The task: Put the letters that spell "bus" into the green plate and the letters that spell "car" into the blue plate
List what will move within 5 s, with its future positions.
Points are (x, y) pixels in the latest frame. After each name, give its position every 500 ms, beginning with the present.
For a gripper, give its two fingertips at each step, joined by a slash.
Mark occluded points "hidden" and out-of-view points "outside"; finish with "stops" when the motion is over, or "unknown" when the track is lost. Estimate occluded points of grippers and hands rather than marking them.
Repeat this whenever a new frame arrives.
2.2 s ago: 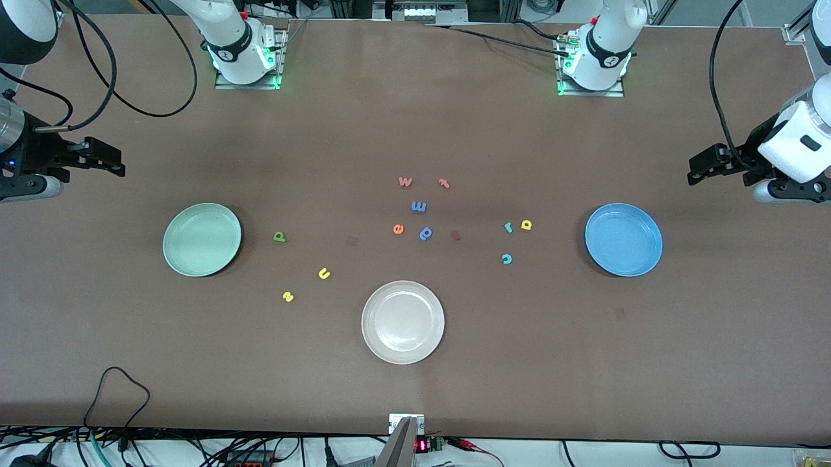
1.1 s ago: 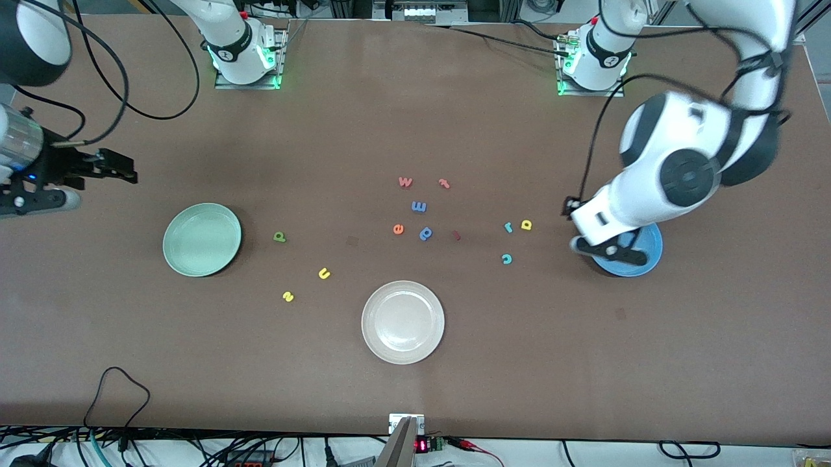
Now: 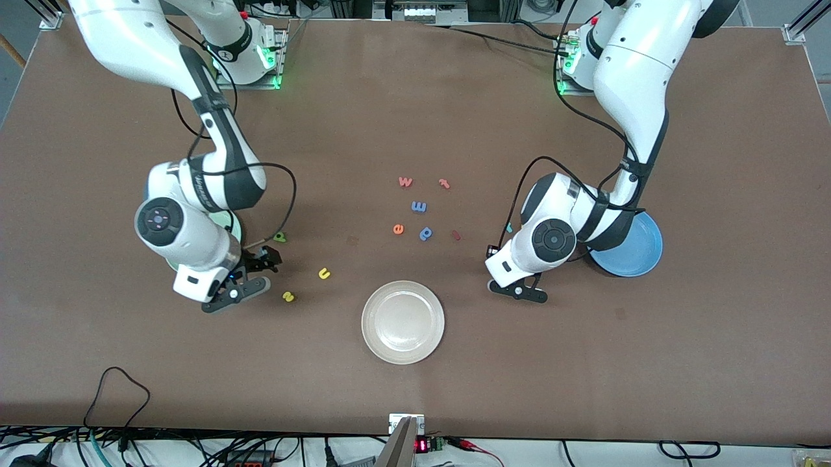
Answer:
yellow letter s: (288, 296) hidden hidden hidden hidden hidden hidden hidden hidden hidden (204, 215)
robot's left gripper: (497, 260)/(518, 265) (499, 262)/(519, 265) (499, 261)/(516, 264) (500, 262)/(515, 263) (502, 261)/(509, 262) (507, 260)/(514, 261) (591, 257)/(599, 259) (611, 249)/(619, 251) (603, 240)/(625, 245) (554, 233)/(576, 240) (521, 225)/(540, 229)
robot's right gripper: (238, 286)/(274, 270) (260, 302)/(292, 287) (274, 299)/(294, 289) (281, 299)/(298, 290) (284, 299)/(297, 293) (288, 298)/(294, 295) (257, 285)/(264, 282) (205, 222)/(211, 220) (185, 219)/(204, 213) (220, 239)/(255, 237) (291, 245)/(321, 257)

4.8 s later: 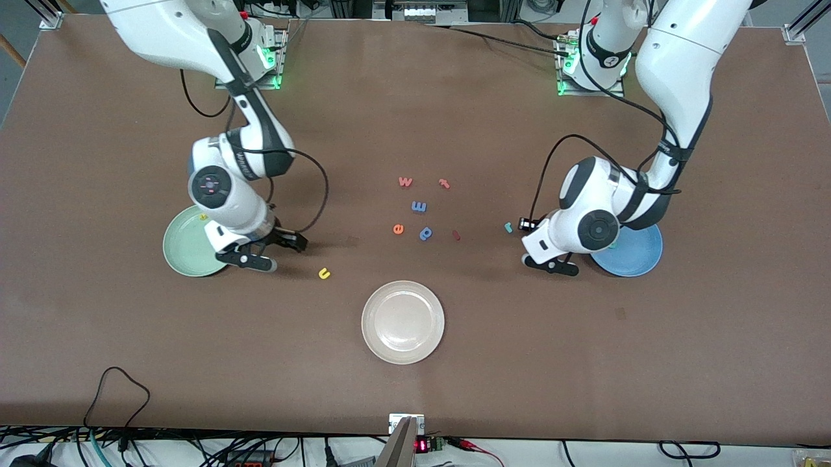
robot's left gripper: (526, 228)/(546, 232) (516, 221)/(534, 225) (517, 221)/(533, 224) (519, 221)/(533, 225) (521, 222)/(533, 225) (524, 223)/(532, 225) (537, 231)/(545, 232) (606, 236)/(616, 237) (623, 233)/(641, 234) (589, 243)/(610, 247) (521, 232)/(540, 237)
robot's right gripper: (264, 242)/(297, 248) (313, 254)/(341, 270) (314, 263)/(338, 277) (319, 266)/(334, 275) (323, 270)/(329, 274) (298, 269)/(305, 272) (214, 223)/(222, 226) (190, 214)/(204, 217) (190, 230)/(226, 230) (223, 246)/(253, 225) (243, 256)/(260, 225)

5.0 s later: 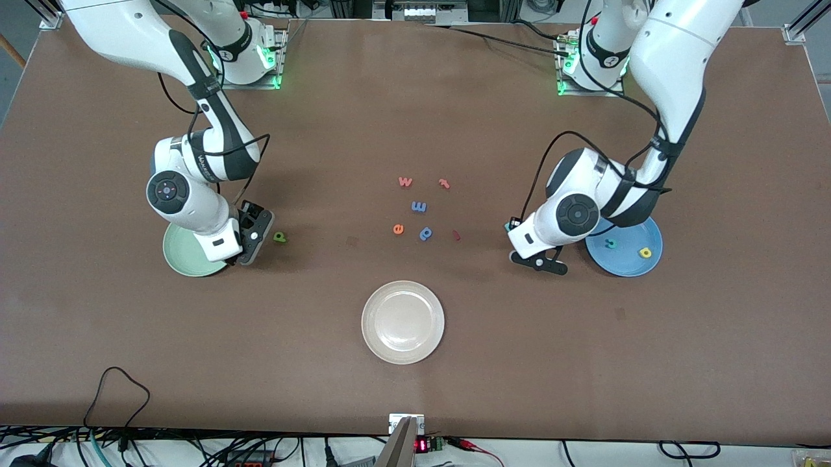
green letter b: (279, 236) hidden hidden hidden hidden hidden hidden hidden hidden (180, 246) (180, 246)
teal letter r: (508, 227) hidden hidden hidden hidden hidden hidden hidden hidden (632, 232) (632, 232)
robot's left gripper: (520, 232)/(539, 237) (513, 236)/(530, 237) (506, 232)/(522, 231) (504, 230)/(518, 229) (506, 230)/(514, 229) (508, 229)/(511, 229) (550, 230)/(553, 230) (621, 237)/(624, 237) (626, 235)/(643, 239) (632, 254)/(672, 264) (661, 255)/(708, 264)
robot's right gripper: (243, 256)/(260, 225) (261, 255)/(270, 234) (270, 251)/(278, 232) (273, 248)/(281, 229) (276, 246)/(284, 227) (279, 244)/(283, 234) (278, 247)/(281, 239) (227, 249)/(232, 241) (178, 239)/(188, 229) (158, 252)/(185, 230) (91, 229)/(134, 202)

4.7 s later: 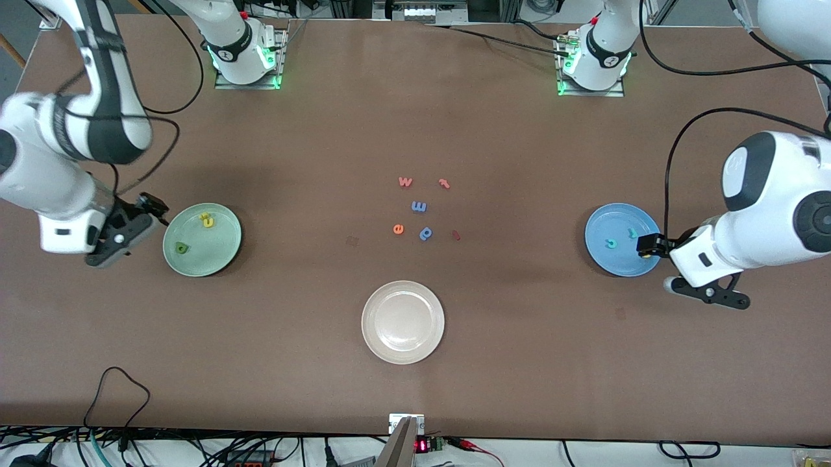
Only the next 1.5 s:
robot's left gripper: (641, 252)/(684, 263) (692, 259)/(741, 262) (714, 211)/(766, 209) (700, 182)/(750, 180)
robot's right gripper: (128, 251)/(163, 224) (93, 205)/(140, 186) (85, 189)/(134, 186) (80, 187)/(130, 185)

